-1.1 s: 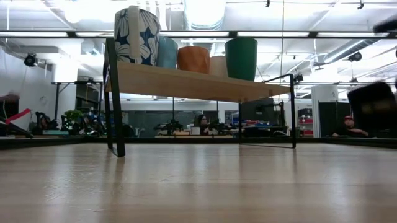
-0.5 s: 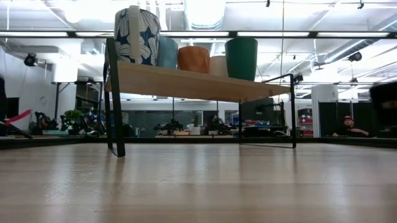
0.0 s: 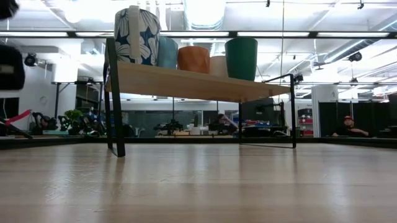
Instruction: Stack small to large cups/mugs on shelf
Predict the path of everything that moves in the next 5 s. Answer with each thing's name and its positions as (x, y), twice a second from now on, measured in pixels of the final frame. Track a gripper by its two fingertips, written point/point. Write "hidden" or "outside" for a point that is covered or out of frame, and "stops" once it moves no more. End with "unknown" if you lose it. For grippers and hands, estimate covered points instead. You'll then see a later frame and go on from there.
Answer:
robot's left gripper: outside outside (38, 50)/(37, 50) (82, 75)/(81, 75) (91, 76)/(91, 76) (97, 81)/(96, 81) (101, 89)/(101, 89) (100, 94)/(100, 94) (108, 75)/(108, 75) (108, 75)/(108, 75) (110, 56)/(110, 56)
robot's right gripper: outside outside (339, 40)/(339, 40) (306, 49)/(306, 49) (309, 47)/(309, 47) (304, 59)/(304, 59) (300, 66)/(300, 66) stops

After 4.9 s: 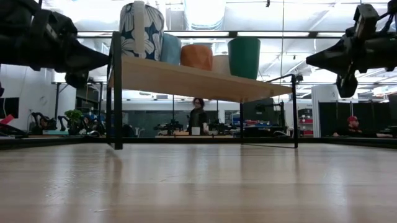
robot's left gripper: (110, 59)/(110, 58) (110, 54)/(110, 54) (111, 55)/(111, 54) (110, 55)/(110, 55) (111, 54)/(111, 54) (110, 40)/(110, 40) (110, 39)/(110, 39) (107, 19)/(107, 19) outside (100, 16)/(100, 16) (80, 74)/(80, 74)

